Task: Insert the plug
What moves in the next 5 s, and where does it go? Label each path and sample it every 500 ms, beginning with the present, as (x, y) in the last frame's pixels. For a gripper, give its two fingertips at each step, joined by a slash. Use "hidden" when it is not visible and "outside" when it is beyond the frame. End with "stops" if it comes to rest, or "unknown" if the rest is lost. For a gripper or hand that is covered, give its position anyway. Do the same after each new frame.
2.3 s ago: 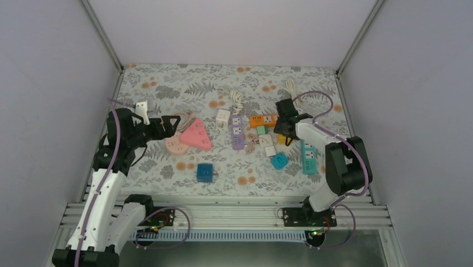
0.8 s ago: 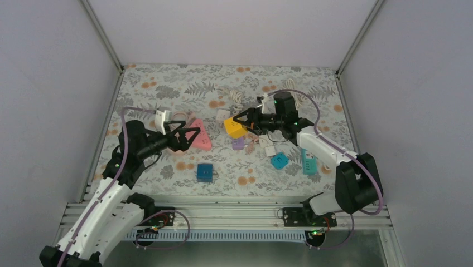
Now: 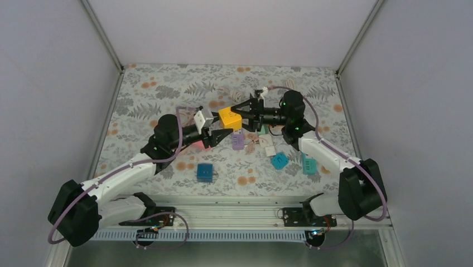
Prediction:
yellow cube adapter: (230, 119) (231, 116) (230, 116) (230, 118) (229, 117) (224, 118) (210, 124) (200, 121) stops
robot's left gripper: (225, 115)/(232, 129) (225, 113)/(233, 127) (225, 113)/(232, 127) (226, 115)/(232, 129) (221, 111)/(232, 128) (181, 109)/(205, 112) (171, 133)/(186, 128) (175, 139)/(186, 136) (179, 136)/(188, 135) stops
robot's right gripper: (231, 110)/(231, 120) (231, 101)/(245, 105) (223, 118)/(243, 113) (222, 120)/(240, 117) (224, 117)/(237, 116) (219, 112)/(232, 113) (200, 120)/(213, 119) (194, 118)/(206, 115) stops

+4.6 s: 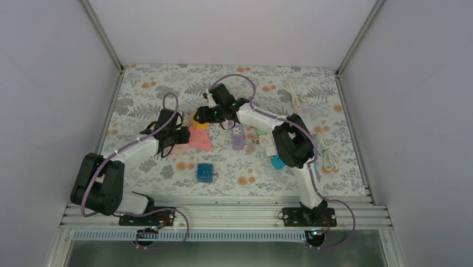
yellow cube adapter: (200, 122) (200, 122) (199, 123) (197, 124) (200, 124) (209, 125) (211, 125) stops
robot's left gripper: (181, 134)/(190, 134) (182, 134)/(189, 134) (183, 134)/(190, 133) (183, 134)/(190, 133) (183, 134)/(190, 133) (183, 125)/(193, 124) (181, 129)/(193, 127) stops
robot's right gripper: (195, 119)/(206, 118) (196, 120)/(207, 118) (195, 122)/(206, 120) (194, 123)/(205, 121) (193, 123)/(205, 120) (205, 121)/(218, 120) (205, 124)/(224, 123) (224, 114)/(244, 116) (236, 119)/(251, 120) (255, 134)/(270, 136) (256, 129)/(271, 129)

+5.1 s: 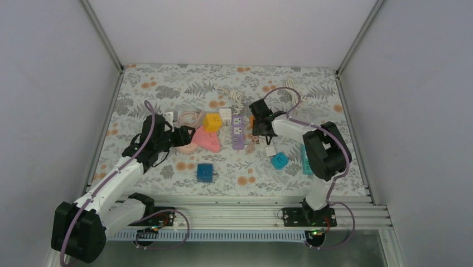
small green plug: hidden hidden (236, 117) (205, 130) (201, 131) (202, 130) (202, 130) (204, 132) (207, 132) (211, 132) (208, 125)
robot's left gripper: (182, 131)/(194, 129) (182, 131)/(195, 130) (187, 127)/(198, 126) (191, 127)/(201, 122) (193, 129)/(201, 125) (196, 129)/(202, 126) (198, 129)/(202, 127) (198, 124)/(202, 123) (206, 123)/(208, 124) (206, 125)/(207, 127) (204, 120)/(207, 124)
robot's right gripper: (258, 129)/(271, 129) (258, 128)/(269, 129) (233, 117)/(243, 118) (199, 131)/(208, 130) (196, 134)/(205, 130) (197, 132)/(206, 126) (196, 135)/(209, 125) (216, 125)/(227, 119) (211, 124)/(213, 121) (212, 126)/(212, 124) (213, 116)/(213, 115)

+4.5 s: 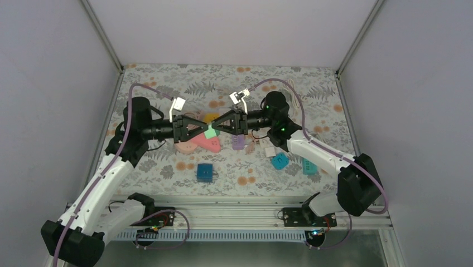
small green plug: (211, 132) (208, 124) (205, 117) (190, 121) hidden hidden hidden hidden hidden hidden hidden
robot's left gripper: (206, 125)/(207, 127) (204, 121)/(207, 124) (205, 116)/(207, 116) (194, 116)/(198, 115) (174, 129)/(180, 127) (178, 138)/(184, 136) (175, 143)/(182, 142) (175, 144)/(182, 143) (176, 143)/(182, 142) (174, 142)/(180, 141) (173, 141)/(179, 140)
robot's right gripper: (212, 126)/(212, 124) (213, 115)/(213, 115) (209, 112)/(209, 113) (216, 111)/(222, 115) (220, 123)/(235, 126) (214, 133)/(229, 132) (205, 128)/(222, 127) (198, 124)/(215, 120) stops

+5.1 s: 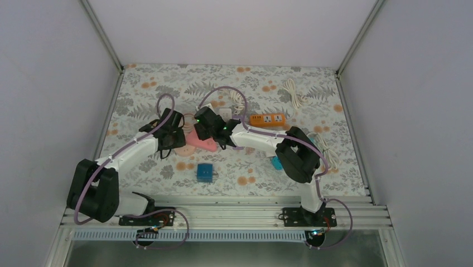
robot's left gripper: (173, 141)/(179, 140) (175, 140)/(181, 139) (177, 139)/(183, 138) (179, 137)/(185, 136) (169, 144)/(184, 143) (160, 133)/(176, 129) (169, 131)/(182, 128) (168, 127)/(182, 124) (167, 125)/(181, 122) (173, 125)/(186, 122) (174, 126)/(187, 124)
robot's right gripper: (198, 127)/(212, 121) (199, 126)/(214, 121) (201, 124)/(215, 120) (202, 123)/(216, 119) (201, 125)/(215, 121) (197, 127)/(211, 124) (192, 132)/(212, 129) (196, 125)/(219, 123) (221, 106)/(240, 108) (218, 112)/(235, 111) (220, 113)/(233, 112)

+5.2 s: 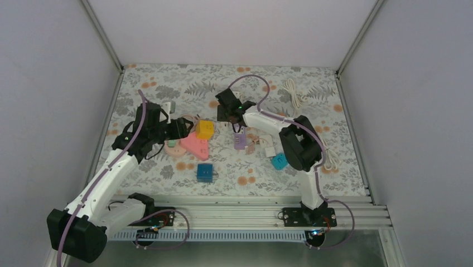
white cube adapter: (225, 118) (217, 114) (209, 109) (204, 108) (206, 111) (211, 114) (218, 117) (224, 120) (224, 122) (226, 119) (227, 125)
robot's left gripper: (180, 125)/(193, 124) (186, 119)/(198, 119) (184, 111)/(194, 111) (197, 115)/(203, 116) (203, 114)/(206, 114) (208, 114)/(212, 121) (221, 103)/(223, 116) (223, 113)/(222, 130) (222, 122)/(219, 137) (212, 99)/(221, 122) (158, 109)/(183, 107)
robot's right gripper: (221, 112)/(234, 113) (216, 103)/(227, 107) (210, 104)/(217, 107) (207, 102)/(210, 103) (208, 105)/(209, 106) (214, 112)/(223, 104) (223, 110)/(236, 93) (222, 122)/(233, 108) (224, 132)/(227, 125) (226, 119)/(233, 114) (224, 129)/(234, 128)

